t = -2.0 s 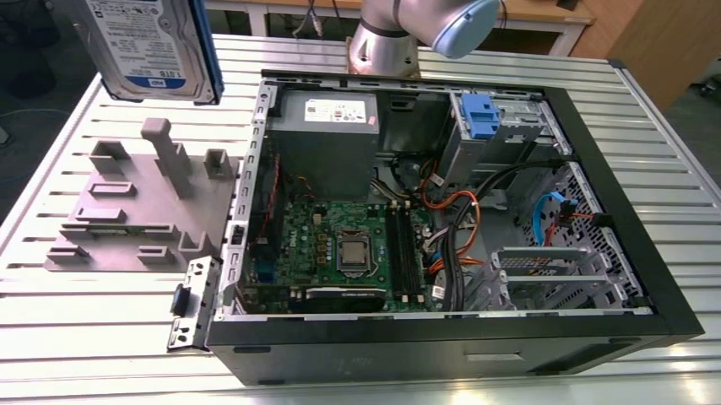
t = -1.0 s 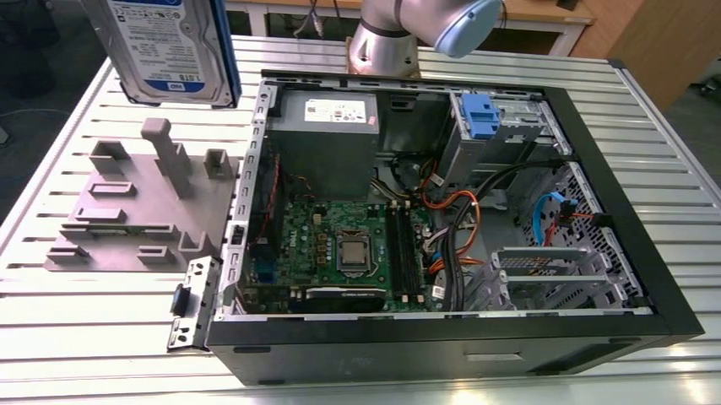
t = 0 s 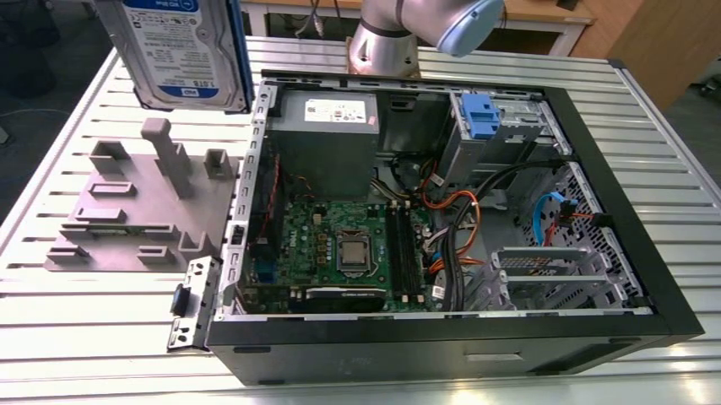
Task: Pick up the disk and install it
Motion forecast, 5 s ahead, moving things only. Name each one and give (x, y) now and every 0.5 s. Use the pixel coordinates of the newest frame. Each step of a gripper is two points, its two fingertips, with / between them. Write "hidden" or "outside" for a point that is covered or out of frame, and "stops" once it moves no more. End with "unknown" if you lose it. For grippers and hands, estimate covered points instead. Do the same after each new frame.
hard disk in blue caddy: (180, 45) (193, 46) (204, 47) (214, 48) (223, 49) (232, 50) (241, 50) (250, 51) (260, 52) (269, 52) (278, 52)
gripper: outside outside outside/(143, 0) outside/(154, 2) outside/(165, 3) outside/(176, 5) outside/(187, 6) outside/(198, 7) outside/(209, 8) outside/(220, 8) outside/(231, 9)

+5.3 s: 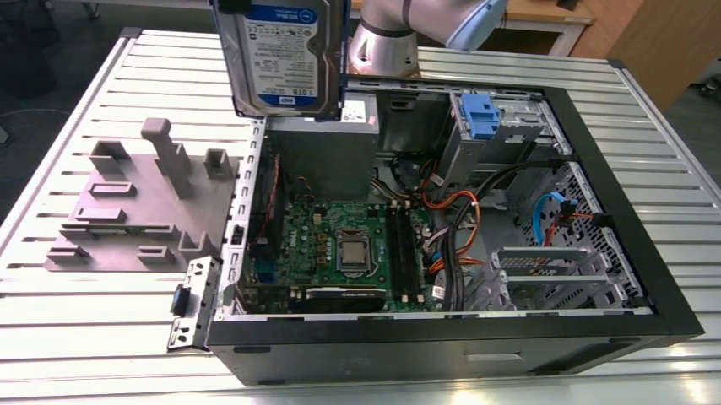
hard disk in blue caddy: (284, 53) (294, 53) (302, 54) (312, 55) (320, 55) (328, 55) (337, 56) (341, 56) (346, 55) (355, 57) (365, 59)
gripper: outside/(237, 10) outside/(247, 11) outside/(257, 11) outside/(267, 12) outside/(277, 13) outside/(287, 14) outside/(296, 14) outside/(301, 15) outside/(302, 15) (304, 5)/(302, 21) (318, 10)/(316, 26)

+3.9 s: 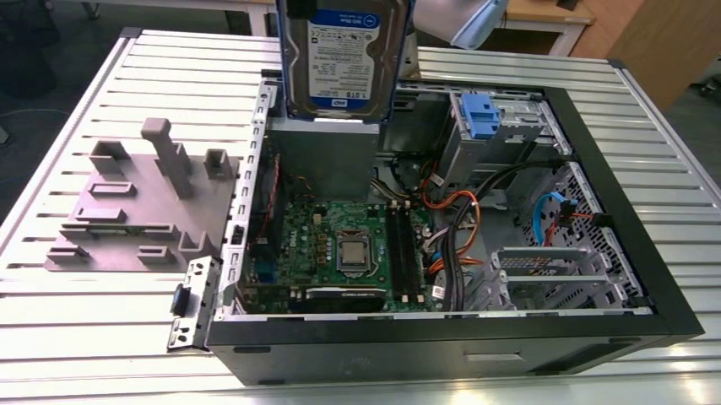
hard disk in blue caddy: (344, 55) (353, 57) (363, 59) (373, 61) (382, 62) (386, 63) (387, 63) stops
gripper: outside/(302, 15) (304, 4)/(302, 20) (314, 9)/(311, 26) (333, 12)/(331, 28) (347, 13)/(346, 30) (349, 13)/(348, 30) (349, 13)/(348, 30) (349, 13)/(349, 30) stops

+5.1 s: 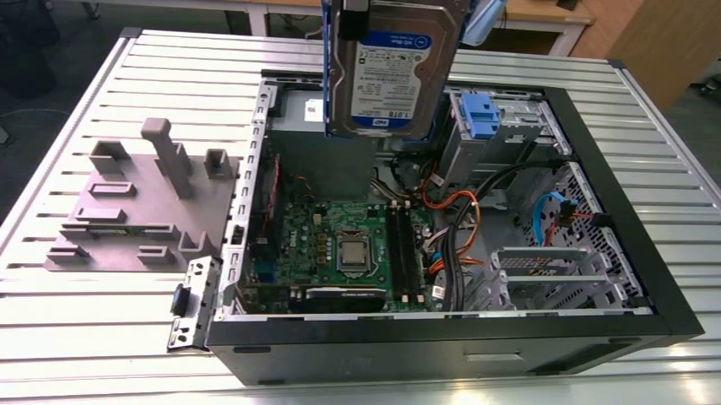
hard disk in blue caddy: (391, 68) (392, 71) (393, 75) (393, 79) (394, 83) (395, 88) (397, 92) (398, 95) (398, 97) (399, 102) (399, 106)
gripper: (351, 19)/(351, 36) (352, 21)/(351, 39) (352, 24)/(351, 42) (352, 29)/(352, 47) (352, 33)/(352, 52) (352, 38)/(352, 57) (353, 42)/(352, 62) (353, 46)/(353, 66) (353, 46)/(353, 66) (353, 47)/(353, 67) (353, 54)/(353, 75)

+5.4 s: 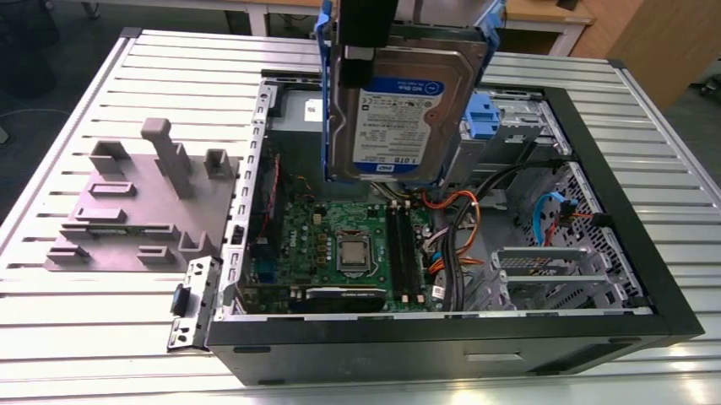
hard disk in blue caddy: (400, 110) (410, 117) (429, 122) (452, 124) (458, 131) (465, 138) (471, 145) (472, 147) (473, 148) (475, 153) (477, 161)
gripper: (353, 61)/(353, 83) (360, 68)/(361, 91) (384, 71)/(386, 94) (410, 74)/(413, 97) (422, 77)/(426, 100) (425, 86)/(429, 110) (427, 96)/(432, 121) (427, 98)/(432, 123) (427, 98)/(432, 124) (428, 100)/(433, 126) (430, 112)/(435, 139)

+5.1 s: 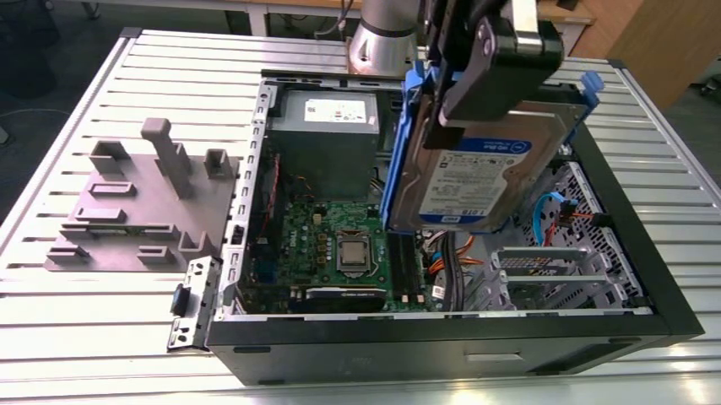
hard disk in blue caddy: (478, 162) (490, 168) (502, 174) (514, 180) (528, 185) (542, 190) (548, 193) (549, 194) (550, 195) (551, 196) (557, 198)
gripper: (431, 115)/(436, 143) (447, 125)/(454, 154) (464, 127)/(472, 156) (474, 138)/(481, 167) (490, 147)/(498, 176) (506, 153)/(516, 182) (507, 153)/(517, 182) (508, 153)/(517, 182) (508, 153)/(517, 182) (510, 157)/(519, 186) (519, 159)/(529, 188)

